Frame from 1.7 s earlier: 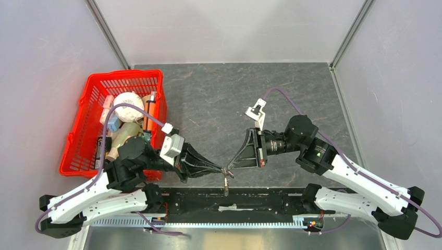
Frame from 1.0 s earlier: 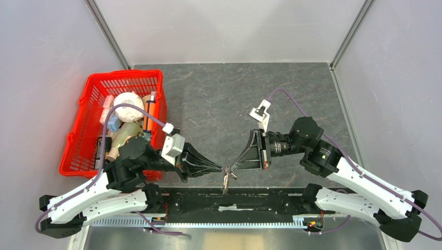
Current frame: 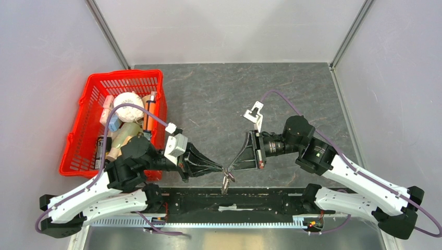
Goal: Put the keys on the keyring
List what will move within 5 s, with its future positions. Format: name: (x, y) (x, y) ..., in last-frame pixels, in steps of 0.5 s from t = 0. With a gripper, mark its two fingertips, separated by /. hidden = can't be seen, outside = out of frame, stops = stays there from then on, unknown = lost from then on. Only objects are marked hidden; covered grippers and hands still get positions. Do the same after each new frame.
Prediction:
robot's right gripper: (228, 168)/(228, 168) (227, 168)/(227, 168) (227, 168)/(227, 168) (226, 165)/(226, 165) (226, 160)/(226, 160) (239, 165)/(239, 162) (236, 167)/(236, 165) (234, 166)/(234, 165) stops

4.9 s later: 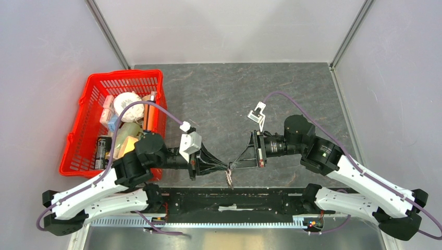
metal keyring with keys and black fob: (229, 175) (229, 176) (229, 175) (229, 173) (231, 170) (235, 163) (236, 153) (237, 144) (243, 139) (249, 131) (256, 124)
robot's left gripper: (228, 167)/(228, 167) (229, 167)/(229, 167) (228, 166)/(228, 166) (228, 166)/(228, 166) (231, 159)/(231, 159) (235, 150)/(235, 150) (236, 136)/(236, 136) (237, 128)/(237, 128) (248, 124)/(248, 124) (257, 115)/(257, 115) (261, 111)/(261, 111)
robot's right gripper: (231, 167)/(231, 167) (230, 165)/(230, 165) (232, 165)/(232, 164) (241, 170)/(242, 169) (249, 166)/(254, 163) (257, 153)/(273, 150) (260, 141)/(280, 138) (270, 134)/(293, 135) (278, 136)/(301, 138) (280, 141)/(302, 143) (278, 145)/(300, 146)

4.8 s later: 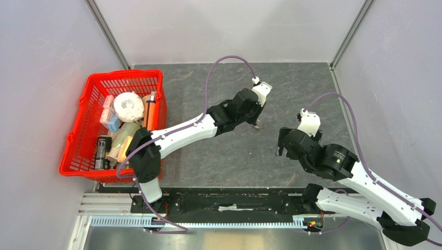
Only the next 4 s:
metal keyring with keys and black fob: (256, 124) (256, 124) (252, 134) (250, 135) (249, 137) stops
robot's left gripper: (259, 113)/(259, 113) (261, 112)/(261, 112) (253, 126)/(253, 126) (247, 135)/(247, 135) (240, 128)/(249, 133) (232, 119)/(247, 128) (223, 115)/(238, 124) (215, 116)/(230, 126) (205, 117)/(219, 128)
robot's right gripper: (279, 144)/(301, 145) (275, 147)/(297, 148) (270, 148)/(292, 149) (269, 149)/(291, 150) (269, 150)/(291, 149) (270, 143)/(292, 143) (271, 136)/(293, 136) (271, 130)/(295, 128) (270, 121)/(294, 118)

